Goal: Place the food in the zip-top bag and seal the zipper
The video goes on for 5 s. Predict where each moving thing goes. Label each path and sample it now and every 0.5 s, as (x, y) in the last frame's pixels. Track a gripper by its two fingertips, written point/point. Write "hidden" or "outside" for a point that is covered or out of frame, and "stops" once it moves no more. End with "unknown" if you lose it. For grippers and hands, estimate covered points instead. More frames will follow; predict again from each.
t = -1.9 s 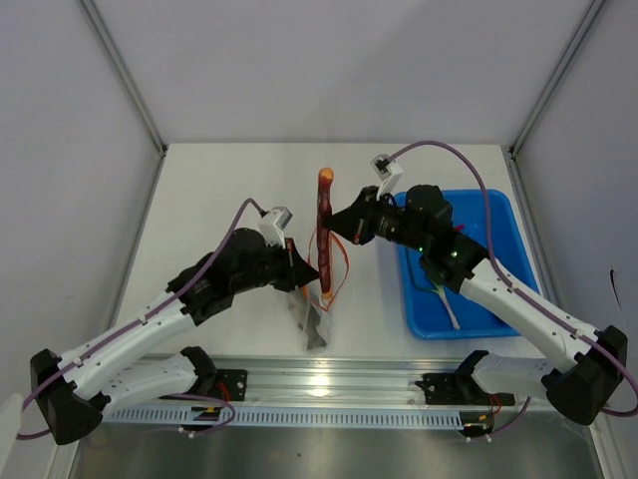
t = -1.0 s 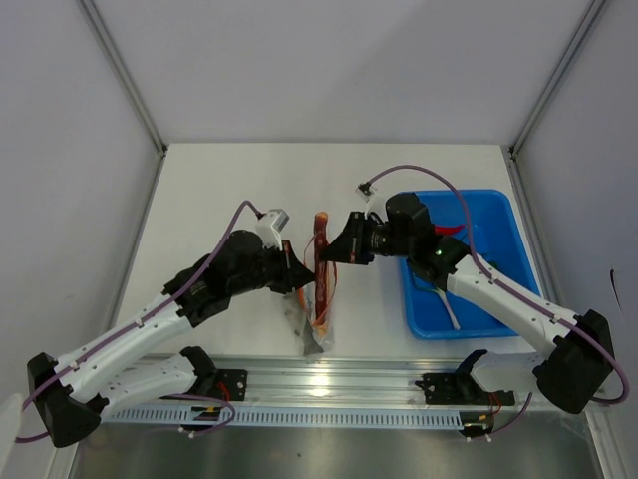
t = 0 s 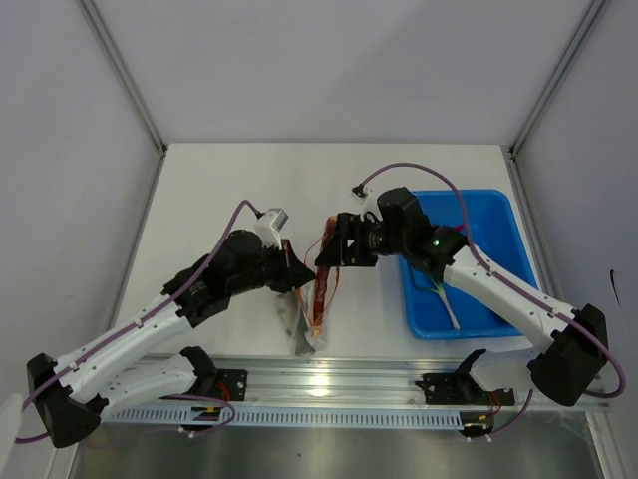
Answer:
clear zip-top bag with orange zipper: (315, 292) (314, 292) (317, 290) (329, 279) (332, 280) (330, 297) (328, 295) (328, 293) (327, 277) (324, 270) (321, 268)
dark red meat slab with orange edge: (324, 274) (323, 273) (329, 271) (337, 256) (337, 273) (334, 303) (336, 303) (337, 302) (329, 285) (318, 279) (308, 277)
gray toy fish: (294, 323) (293, 323) (296, 321) (324, 306) (334, 311) (323, 319) (318, 316) (318, 315) (314, 305) (312, 298) (310, 294)
robot's left gripper: (314, 274)/(314, 274) (315, 274)/(315, 274) (315, 274)/(315, 274) (326, 259)/(326, 259) (326, 264)/(326, 264) (327, 262)/(327, 262) (326, 264)/(326, 264) (326, 265)/(326, 265) (322, 264)/(322, 264) (324, 281)/(324, 281) (320, 254)/(320, 254)
robot's right gripper: (316, 262)/(335, 263) (318, 255)/(326, 256) (332, 254)/(332, 254) (339, 240)/(340, 240) (334, 261)/(335, 261) (323, 281)/(340, 277) (326, 265)/(355, 260) (345, 264)/(368, 263) (341, 270)/(341, 270) (352, 272)/(352, 272) (341, 251)/(344, 251)

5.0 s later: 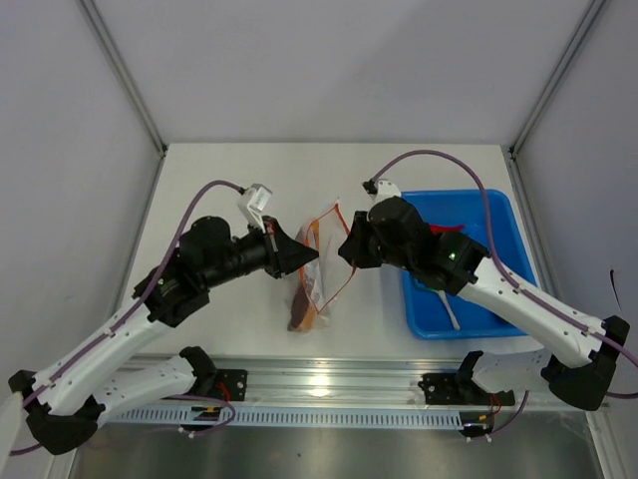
clear zip-top bag with orange zipper: (321, 267) (324, 274) (328, 281) (329, 285) (328, 286) (326, 287) (323, 287) (320, 287) (324, 289) stops
dark red meat slab with orange edge: (307, 276) (314, 285) (320, 293) (323, 297) stops
red chili pepper: (435, 229) (435, 229) (435, 229) (435, 229) (435, 229) (435, 229) (433, 232) (429, 224) (385, 236) (337, 243) (333, 267)
gray toy fish: (310, 293) (314, 300) (317, 307) (319, 311) (318, 312) (317, 312) (315, 313) (314, 313) (318, 313) stops
robot's left gripper: (319, 252)/(319, 252) (322, 272)/(322, 272) (322, 265)/(322, 265) (323, 267)/(323, 267) (322, 270)/(322, 270) (321, 271)/(321, 271) (318, 273)/(318, 273) (312, 274)/(312, 274) (319, 274)/(319, 274) (325, 274)/(325, 274) (325, 269)/(325, 269)
robot's right gripper: (341, 250)/(343, 250) (338, 264)/(347, 263) (398, 203)/(426, 213) (425, 216)/(443, 238) (431, 214)/(440, 234) (430, 223)/(437, 243) (431, 232)/(432, 233) (430, 224)/(432, 226) (387, 242)/(391, 243) (340, 247)/(344, 247) (335, 273)/(338, 274)

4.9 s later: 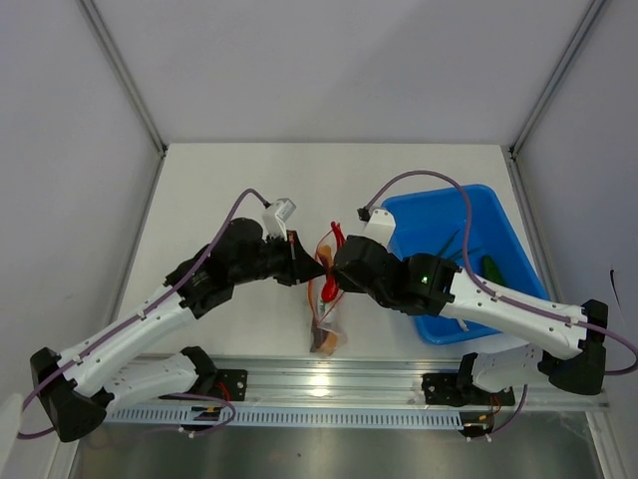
clear zip-top bag with orange zipper: (328, 290) (331, 290) (333, 288) (332, 287) (339, 279) (345, 280) (343, 282) (339, 285) stops
dark red meat slab with orange edge: (325, 299) (325, 299) (325, 299) (325, 299) (335, 291) (347, 288) (345, 291) (340, 296) (336, 298) stops
red chili pepper: (333, 264) (338, 287) (339, 286) (337, 287) (342, 286) (355, 295) (353, 298) (347, 301) stops
gray toy fish: (320, 314) (318, 313) (319, 313) (319, 312) (329, 306) (342, 306) (340, 309) (335, 313) stops
robot's right gripper: (337, 269)/(341, 270) (327, 290)/(352, 291) (342, 246)/(377, 249) (350, 276)/(372, 278) (353, 277)/(353, 277) (365, 262)/(365, 262) (360, 232)/(398, 233) (462, 216)/(498, 236) (465, 256)/(497, 274) (418, 264)/(450, 274) (416, 274)/(437, 279)

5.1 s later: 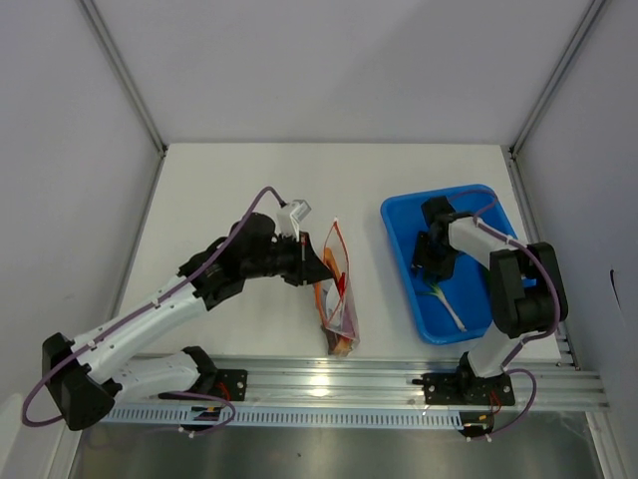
green onion: (441, 280) (448, 273) (450, 230) (414, 182) (367, 173) (349, 204) (337, 228) (334, 249) (337, 264) (337, 270) (338, 275)
robot's right gripper: (418, 276)/(435, 280) (431, 273)/(432, 273) (448, 213)/(449, 214) (404, 188)/(405, 188) (358, 193)/(358, 192) (345, 216)/(345, 216) (329, 235)/(329, 234) (328, 255)/(328, 254) (331, 270)/(333, 267) (336, 289)/(339, 285) (332, 299)/(350, 285)

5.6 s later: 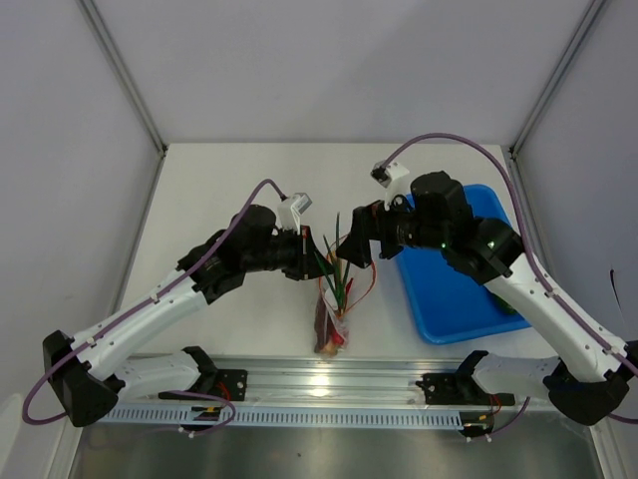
clear zip-top bag with orange zipper: (342, 289) (342, 289) (342, 289) (341, 289) (340, 282) (343, 262) (343, 270) (338, 259) (338, 259) (339, 262) (341, 267)
dark red meat slab with orange edge: (330, 301) (330, 301) (330, 301) (330, 301) (332, 294) (343, 270) (342, 272) (327, 261) (324, 264) (328, 269) (335, 275)
red chili pepper: (342, 312) (342, 312) (342, 312) (342, 312) (344, 306) (356, 283) (355, 284) (341, 272) (339, 273) (344, 279) (352, 286)
green onion: (338, 280) (338, 280) (338, 280) (338, 280) (336, 274) (334, 266) (333, 283) (330, 274) (330, 276) (332, 282) (336, 290)
gray toy fish: (328, 317) (328, 317) (328, 317) (328, 317) (330, 311) (341, 295) (339, 300) (320, 288) (319, 288) (324, 294) (332, 302)
robot's left gripper: (333, 269)/(333, 269) (334, 269)/(334, 269) (334, 269)/(334, 269) (334, 269)/(334, 269) (335, 265)/(335, 265) (327, 266)/(327, 266) (321, 247)/(321, 247) (321, 272)/(321, 272) (313, 236)/(313, 236) (321, 263)/(321, 263) (314, 256)/(314, 256)
robot's right gripper: (338, 250)/(366, 235) (358, 268)/(384, 263) (368, 260)/(395, 251) (361, 262)/(377, 264) (352, 258)/(352, 258) (359, 236)/(359, 236) (365, 218)/(365, 218) (361, 247)/(361, 247) (367, 215)/(367, 215) (367, 245)/(367, 245) (373, 237)/(373, 237)

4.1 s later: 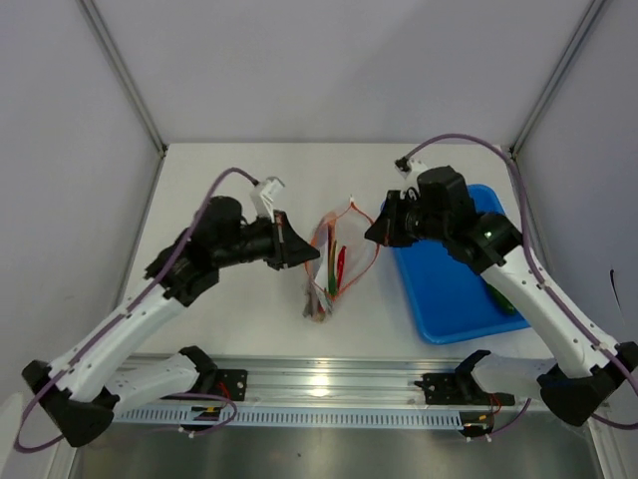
clear zip-top bag with orange zipper: (338, 258) (340, 264) (342, 269) (345, 267) (343, 261) (329, 271) (313, 291) (338, 278) (325, 286) stops
dark red meat slab with orange edge: (323, 264) (330, 271) (337, 277) (346, 270) (343, 261) (318, 277) (297, 297) (336, 290) (314, 291) stops
red chili pepper: (339, 273) (346, 281) (354, 288) (363, 283) (360, 273) (331, 288) (304, 309) (347, 299) (317, 305) stops
green onion: (330, 276) (333, 285) (337, 293) (340, 294) (336, 286) (327, 292) (325, 310) (333, 294) (321, 302) stops
gray toy fish: (318, 288) (326, 297) (334, 305) (345, 300) (342, 292) (311, 302) (284, 312) (328, 313) (295, 308) stops
robot's left gripper: (320, 253)/(320, 253) (320, 239)/(320, 239) (317, 272)/(317, 272) (312, 237)/(312, 237) (318, 279)/(318, 279) (312, 250)/(312, 250) (316, 267)/(316, 267) (322, 257)/(322, 257) (326, 266)/(326, 266) (328, 267)/(328, 267) (330, 269)/(330, 269)
robot's right gripper: (367, 233)/(367, 233) (367, 222)/(367, 222) (371, 251)/(371, 251) (374, 212)/(374, 212) (366, 252)/(366, 252) (378, 220)/(379, 220) (361, 237)/(382, 236) (447, 233)/(482, 248) (465, 272)/(498, 290) (474, 277)/(505, 293) (478, 279)/(508, 291)

